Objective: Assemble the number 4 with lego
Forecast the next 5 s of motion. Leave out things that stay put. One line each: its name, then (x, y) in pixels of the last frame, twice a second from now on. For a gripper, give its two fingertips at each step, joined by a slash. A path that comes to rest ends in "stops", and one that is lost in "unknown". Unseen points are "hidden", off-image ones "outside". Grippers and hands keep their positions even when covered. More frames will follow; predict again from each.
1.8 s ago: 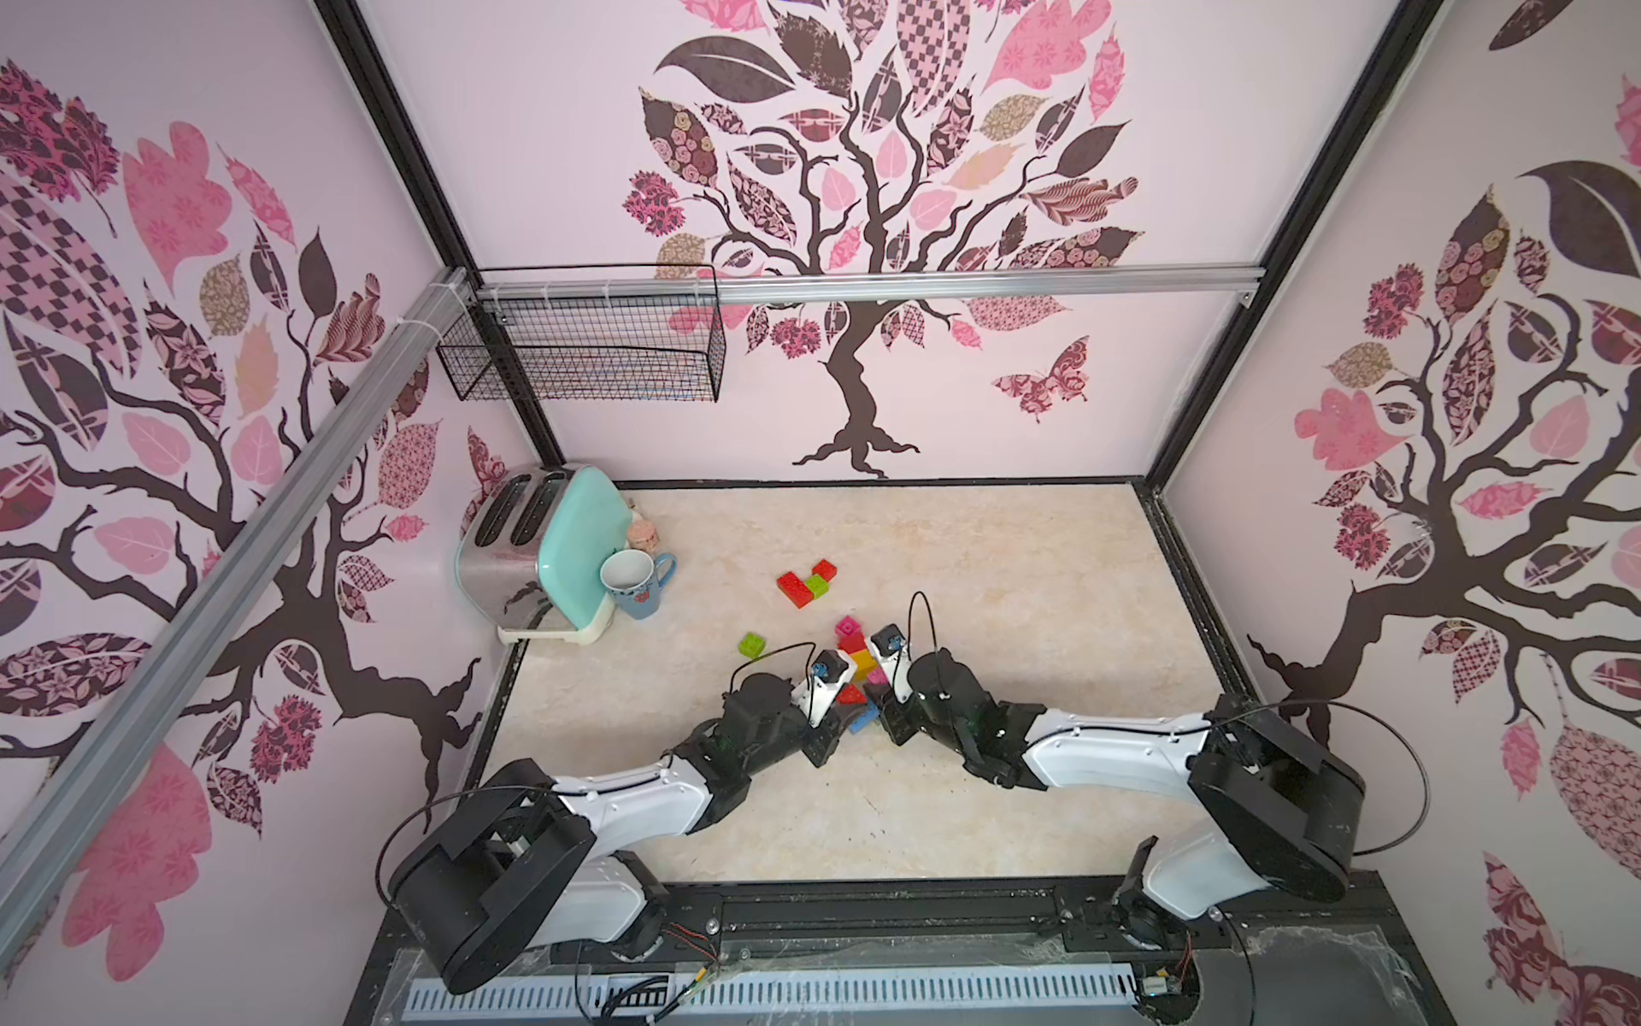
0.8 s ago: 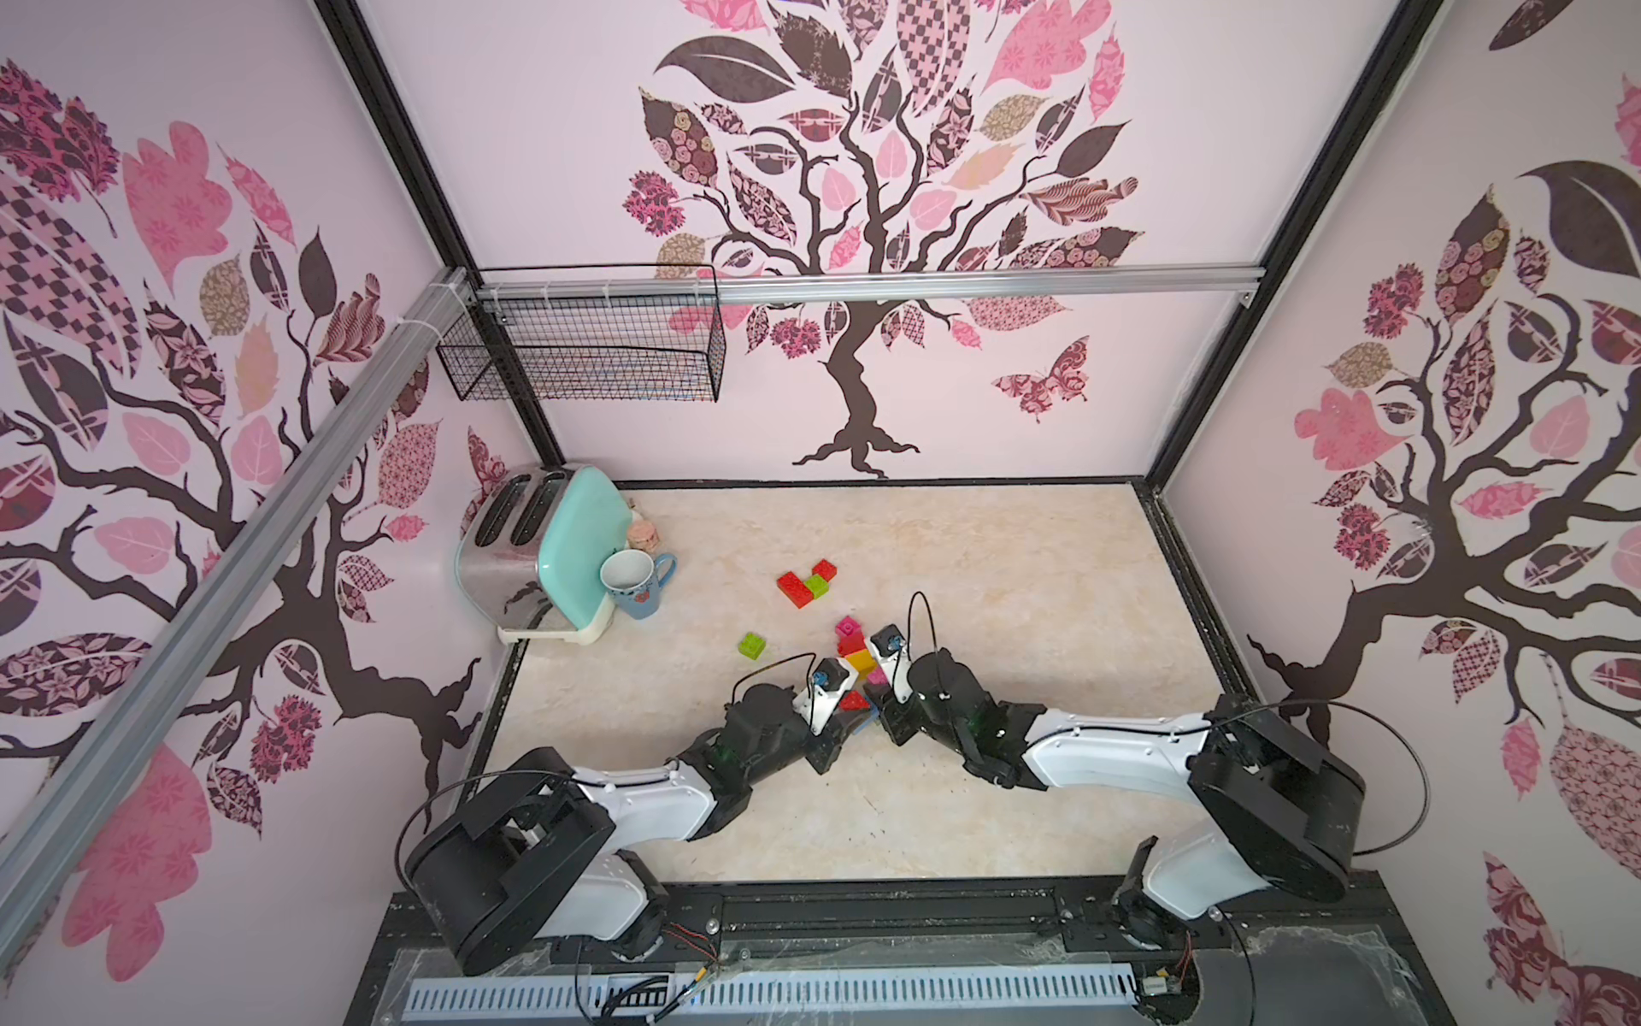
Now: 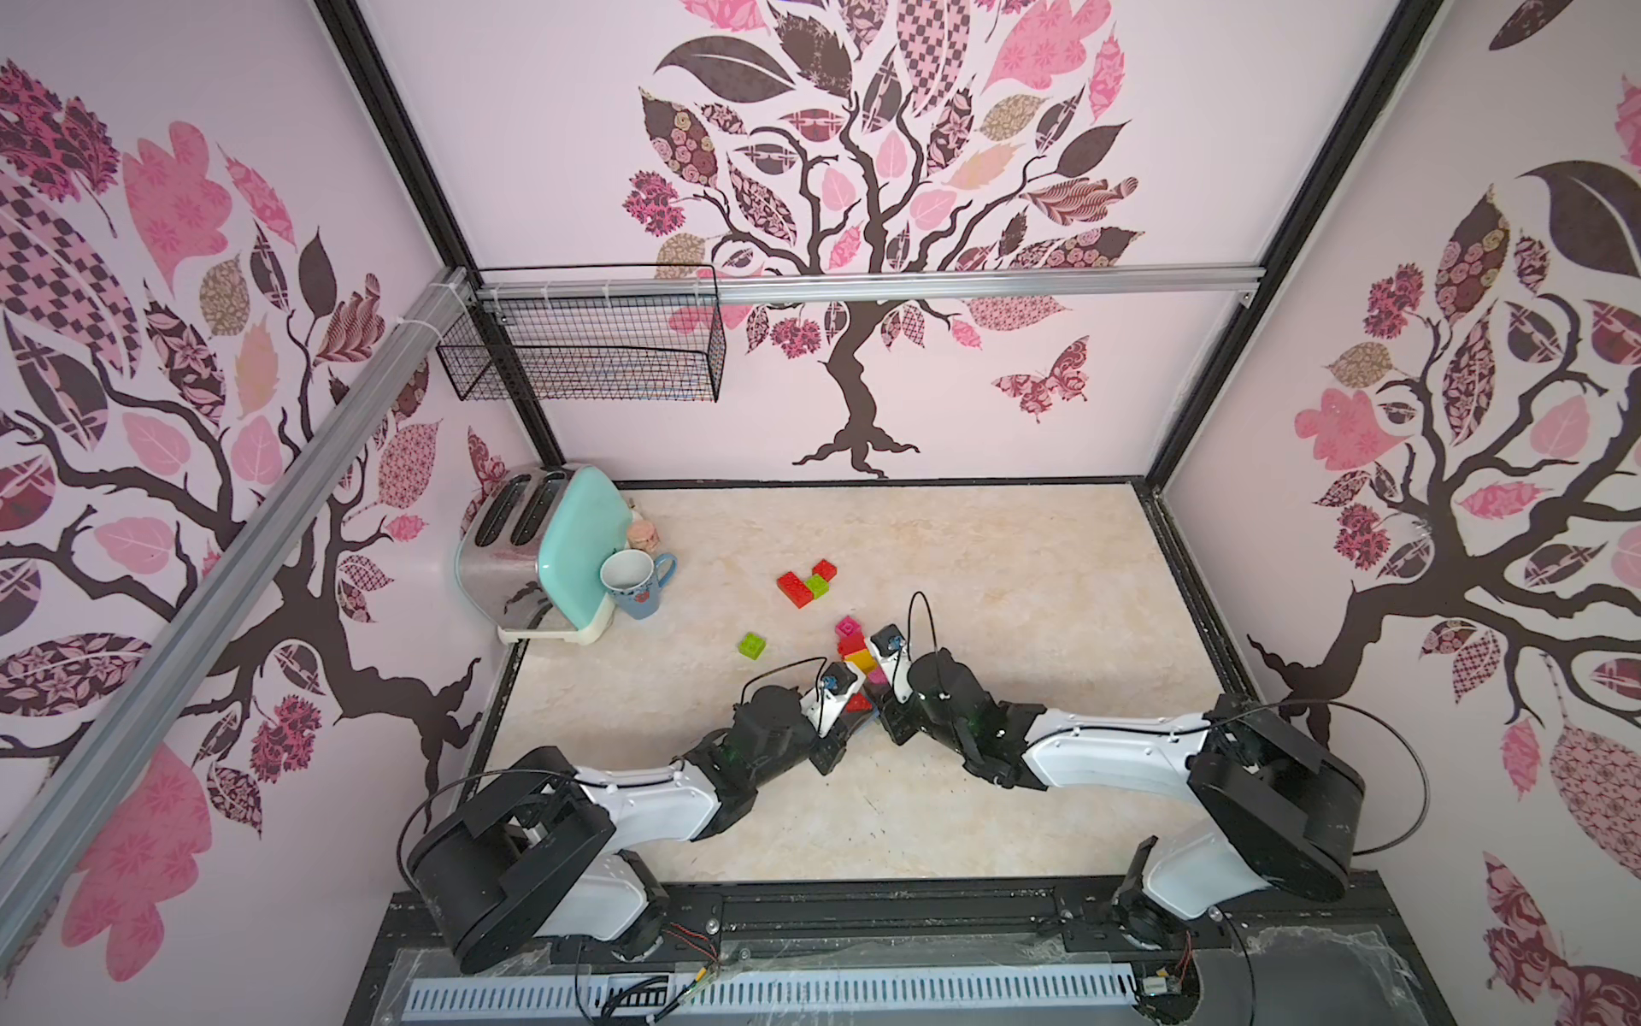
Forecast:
multicolour lego assembly with blue bar: (877, 700) (877, 700) (877, 700) (878, 699) (879, 698) (880, 697) (885, 679) (909, 631) (946, 587) (955, 585) (965, 585)
red lego brick: (859, 703) (859, 701) (859, 700) (862, 705) (864, 708) (863, 708) (865, 692) (889, 639) (926, 583) (928, 569) hidden
robot's left gripper: (853, 700)/(866, 714) (855, 698)/(868, 712) (856, 696)/(869, 710) (851, 703)/(873, 730) (857, 706)/(870, 723) (857, 706)/(869, 723) (852, 708)/(865, 723) (882, 641)/(897, 654) (925, 599)/(942, 601) (941, 606)/(953, 597) (949, 594)/(958, 581)
robot's right gripper: (868, 689)/(885, 676) (869, 688)/(886, 675) (870, 687)/(887, 674) (871, 687)/(887, 674) (872, 686)/(888, 673) (872, 688)/(889, 675) (891, 701)/(942, 662) (1034, 632)/(1090, 654) stops

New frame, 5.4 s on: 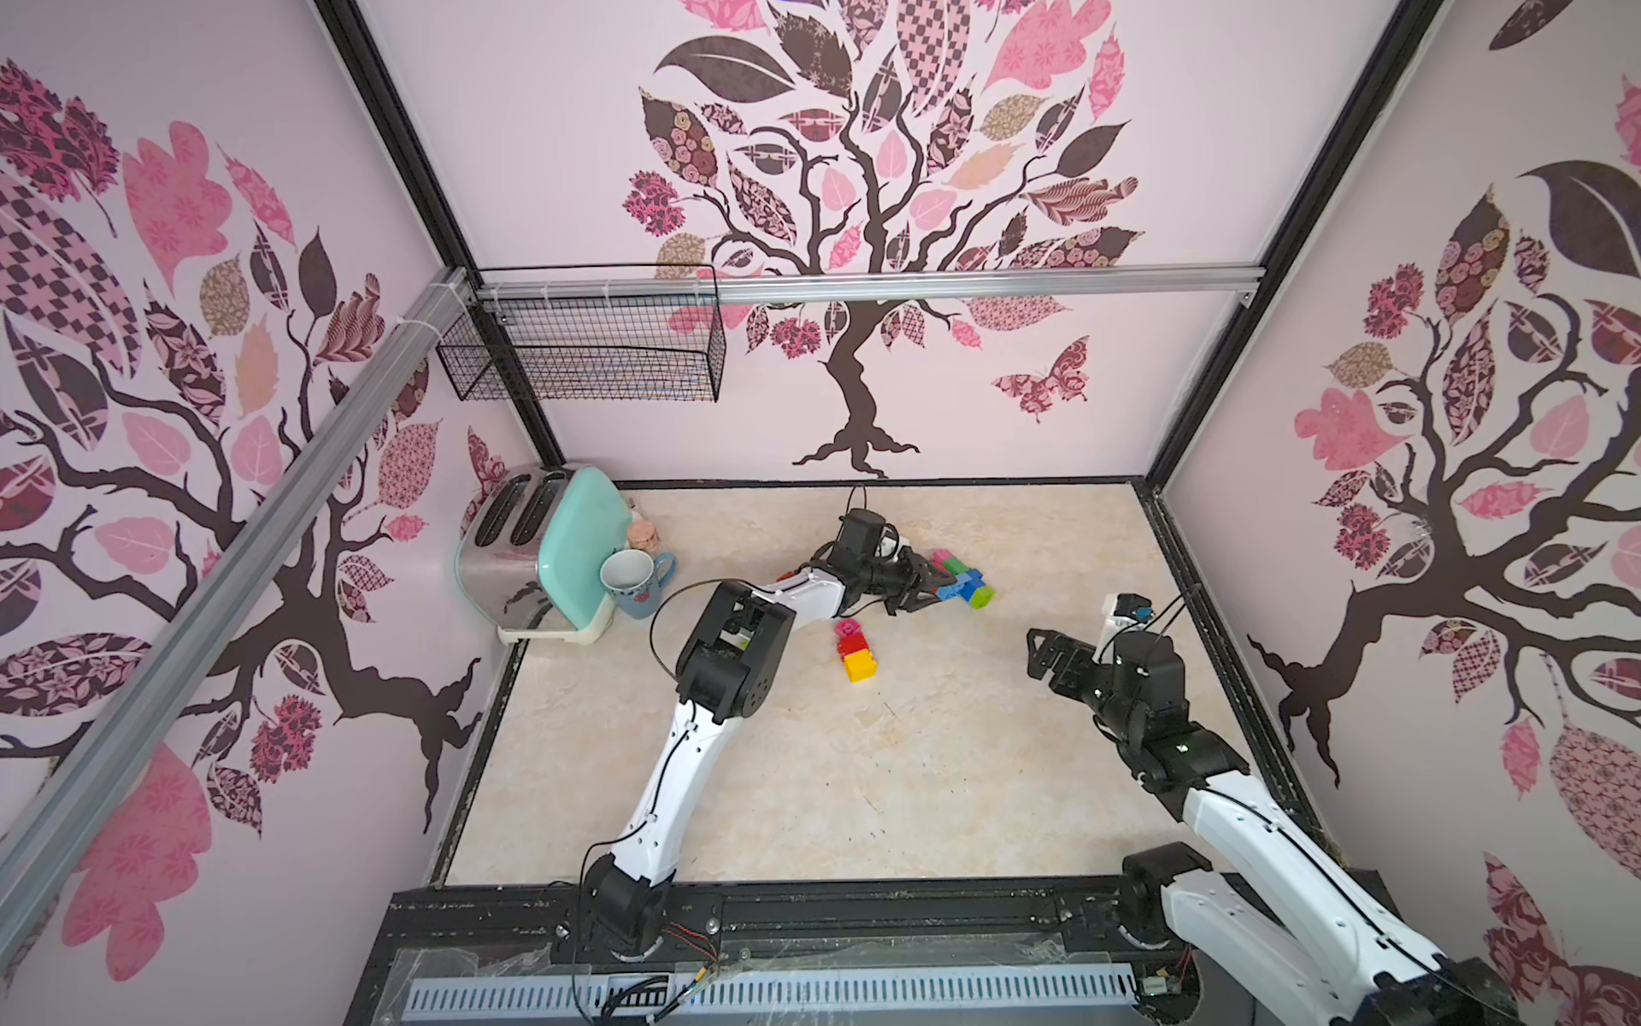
small red lego brick: hidden hidden hidden hidden hidden (823, 569) (823, 569) (815, 608) hidden (813, 646) (813, 646)
lime green lego brick: hidden hidden hidden hidden hidden (815, 585) (815, 585) (803, 623) hidden hidden (795, 662)
lime green lego brick: hidden hidden hidden hidden hidden hidden (751, 644) (751, 644) (782, 685) stops
pink lego brick: (846, 626) (846, 626) (846, 626) (846, 626) (846, 626) (846, 626) (846, 626) (846, 626) (815, 672) stops
square red lego brick: (851, 644) (851, 644) (851, 644) (851, 644) (851, 644) (851, 644) (851, 644) (851, 644) (844, 690) stops
yellow lego brick: (859, 664) (859, 664) (859, 664) (859, 664) (859, 664) (859, 664) (859, 664) (859, 664) (874, 695) stops
robot's left gripper: (943, 590)/(950, 577) (941, 585)/(952, 567) (928, 583)/(948, 560) (908, 572)/(943, 548) (851, 552)/(909, 544) (698, 617)/(758, 597) (696, 652)/(746, 624) (745, 626)/(789, 599) (784, 665)/(831, 642) (731, 675)/(784, 648) (698, 694)/(753, 664)
robot's right gripper: (1031, 632)/(1085, 652) (1029, 633)/(1083, 652) (1030, 636)/(1085, 654) (1031, 626)/(1086, 648) (958, 625)/(999, 643) (844, 555)/(869, 559) (820, 537)/(822, 538) (809, 595)/(811, 595) (846, 666)/(853, 667) (820, 648)/(847, 639) (805, 638)/(837, 627)

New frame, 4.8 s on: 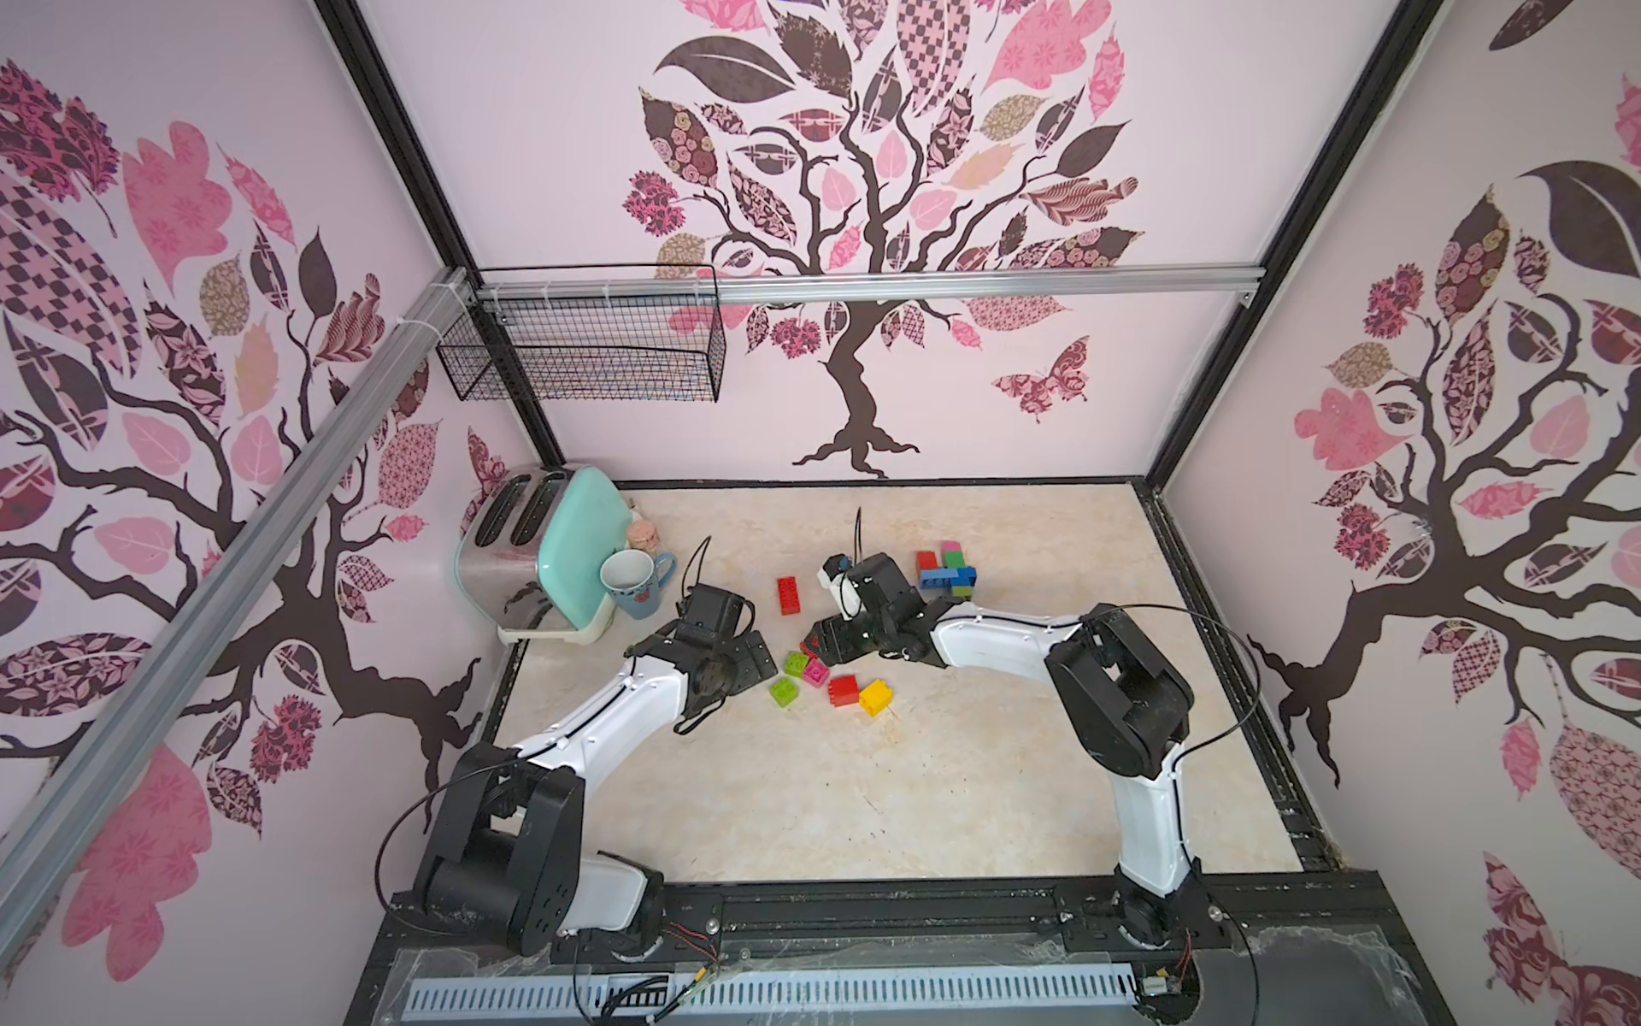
small red lego brick: (813, 646) hidden hidden hidden hidden hidden hidden hidden (869, 680) (869, 680) hidden
pink lego brick: (815, 672) (815, 672) (815, 672) (808, 682) (808, 685) (808, 685) (808, 685) (839, 700) (851, 705) stops
square red lego brick: (844, 690) (844, 690) (844, 690) (844, 690) (844, 690) (844, 690) (844, 690) (867, 697) stops
robot's right gripper: (806, 642)/(836, 629) (795, 632)/(826, 620) (810, 640)/(838, 627) (802, 662)/(830, 641) (782, 662)/(802, 636) (776, 671)/(792, 646) (779, 671)/(793, 650) (819, 689)/(833, 671) (806, 678)/(829, 656) (803, 678)/(824, 657) (815, 672)/(829, 660)

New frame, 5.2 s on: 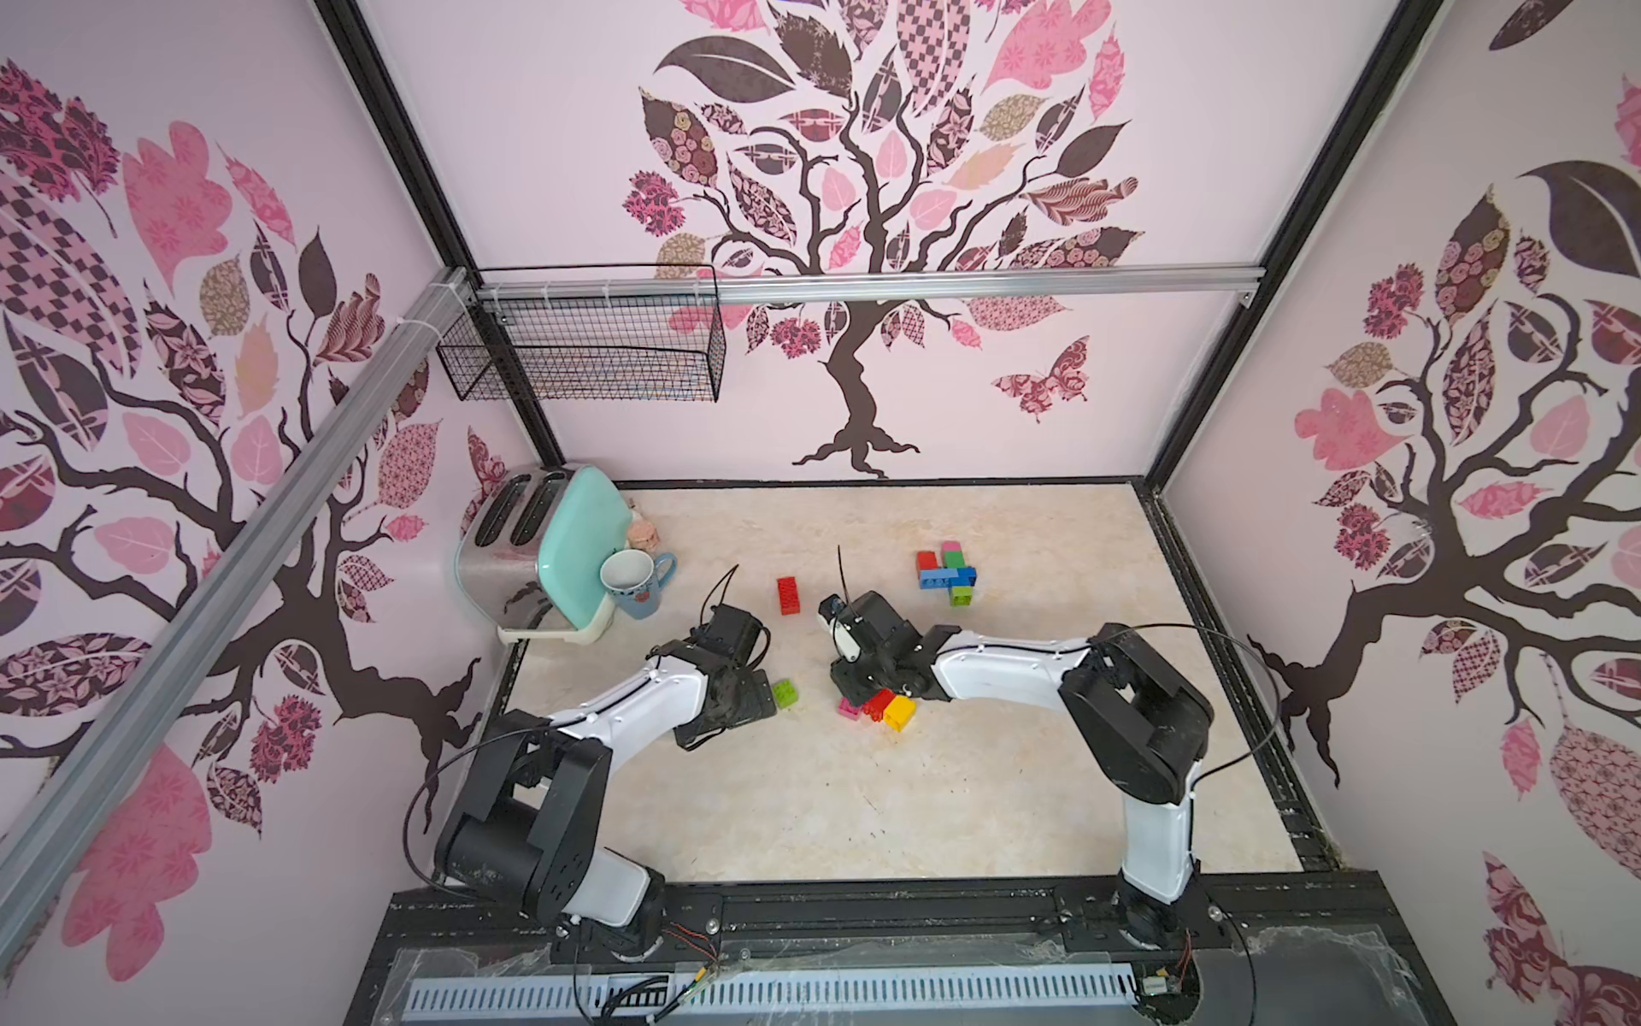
robot's left gripper: (698, 725)/(758, 705) (711, 719)/(769, 702) (728, 708)/(786, 687) (660, 686)/(718, 654) (658, 691)/(717, 659) (660, 691)/(718, 659) (664, 692)/(722, 660) (670, 692)/(728, 660) (674, 697)/(732, 666) (723, 702)/(784, 688) (727, 698)/(788, 685)
robot's right gripper: (833, 677)/(849, 665) (850, 668)/(868, 660) (826, 658)/(844, 652) (786, 664)/(806, 659) (788, 676)/(808, 669) (791, 678)/(811, 671) (792, 684)/(811, 676) (798, 688)/(816, 681) (799, 687)/(818, 680) (899, 702)/(920, 698) (895, 711)/(916, 707)

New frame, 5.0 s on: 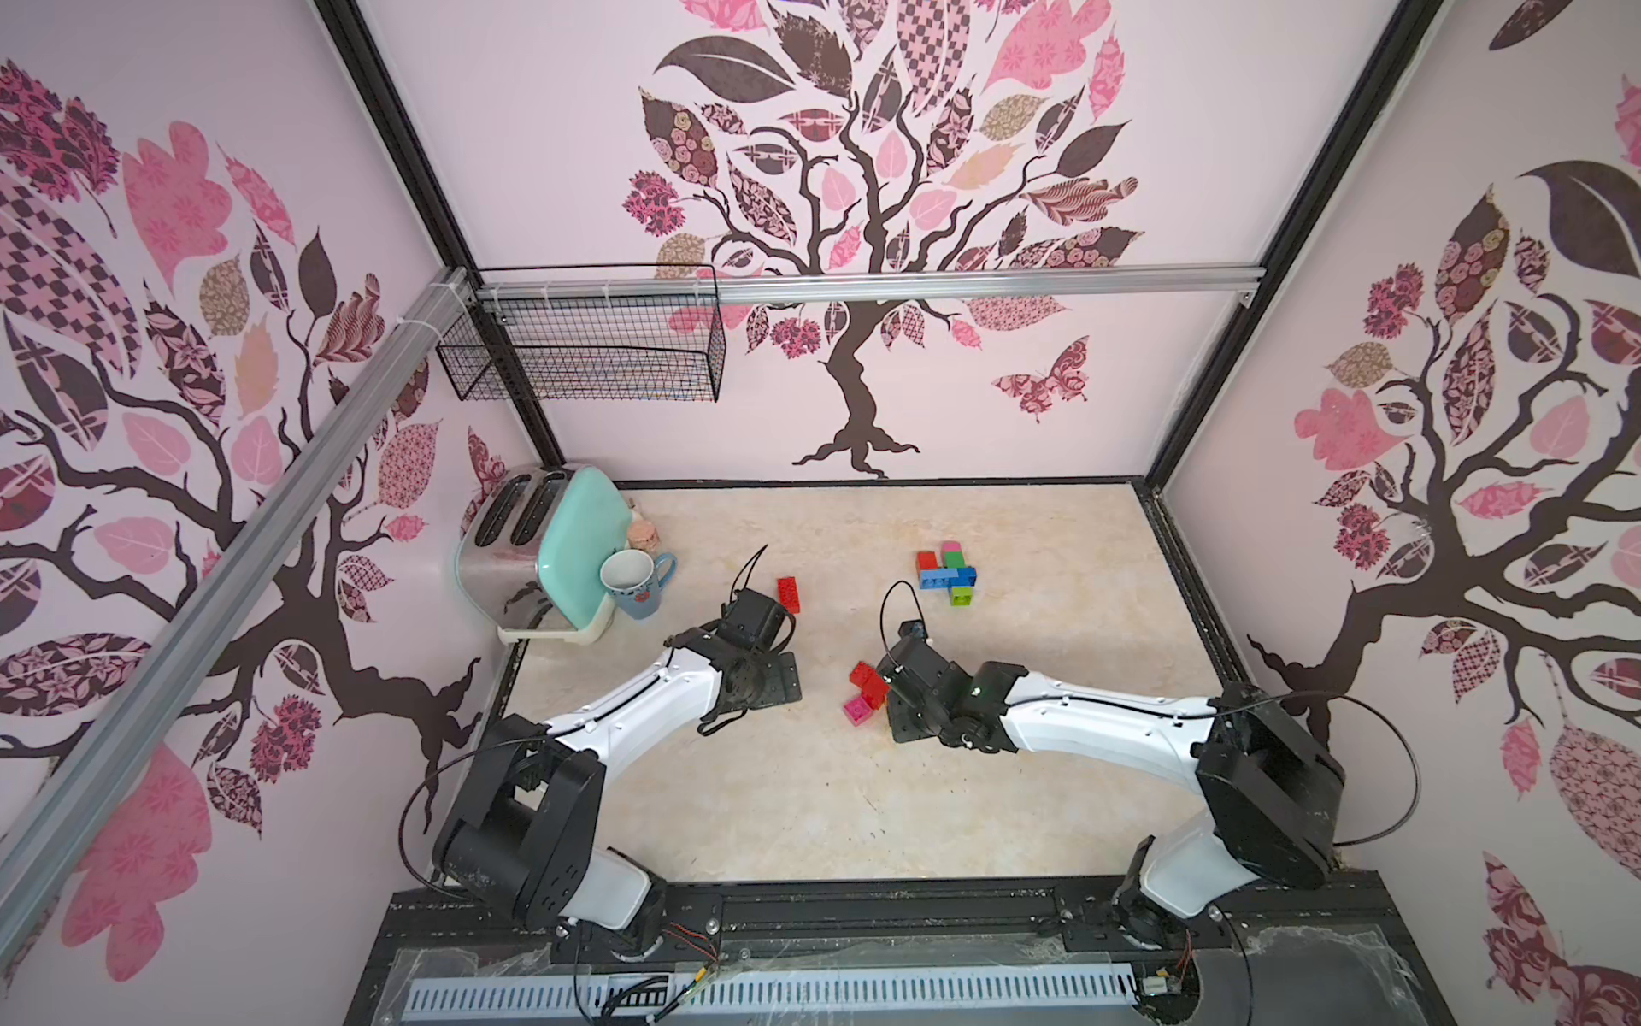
small red lego brick: (862, 675) (862, 675) (856, 666) (852, 660) hidden hidden hidden hidden hidden hidden (923, 687)
yellow lego brick: hidden (897, 705) (871, 716) stops
robot's left gripper: (727, 698)/(788, 685) (724, 690)/(785, 678) (719, 684)/(781, 674) (718, 684)/(780, 674) (703, 680)/(765, 664) (679, 689)/(739, 664) (679, 690)/(740, 666) (684, 694)/(744, 671) (770, 686)/(830, 682) (791, 692)/(850, 692) (785, 694)/(844, 695)
robot's right gripper: (895, 711)/(916, 707) (939, 717)/(960, 715) (870, 693)/(890, 690) (879, 694)/(924, 686) (830, 659)/(868, 637) (828, 666)/(858, 646) (839, 668)/(861, 653) (840, 651)/(856, 642) (917, 652)/(935, 648) (911, 675)/(930, 671) (910, 683)/(928, 679)

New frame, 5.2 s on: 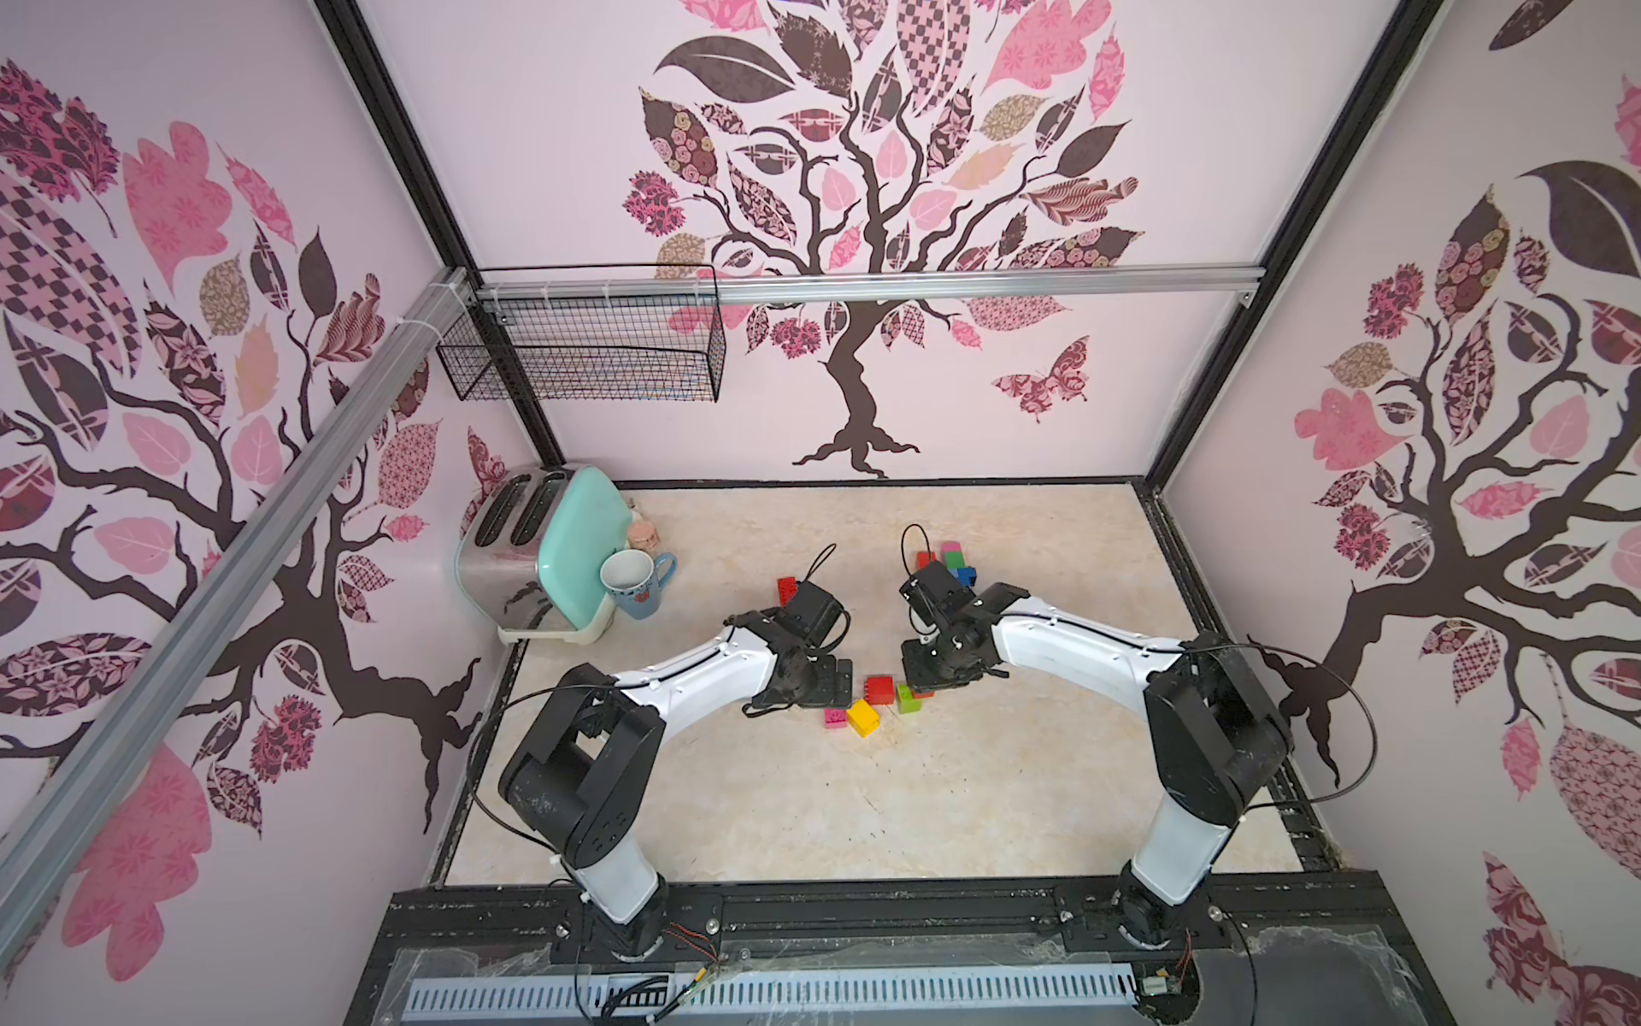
long red lego brick: (787, 595) (787, 595) hidden hidden hidden hidden (820, 610) (841, 631) (860, 660) (877, 690) (887, 685)
robot's left gripper: (784, 694)/(843, 694) (777, 693)/(837, 695) (764, 668)/(824, 668) (766, 617)/(811, 615) (769, 609)/(804, 605) (781, 609)/(796, 607) (797, 613)/(814, 614) (820, 644)/(835, 650) (854, 695)/(865, 707) (863, 695)/(873, 708) (875, 687)/(885, 701)
robot's right gripper: (909, 683)/(928, 680) (911, 684)/(932, 681) (891, 667)/(954, 658) (931, 650)/(996, 641) (947, 630)/(1014, 621) (948, 649)/(1010, 643) (930, 717)/(946, 713) (919, 702)/(920, 702) (925, 696)/(926, 696) (916, 676)/(917, 676) (909, 684)/(910, 684)

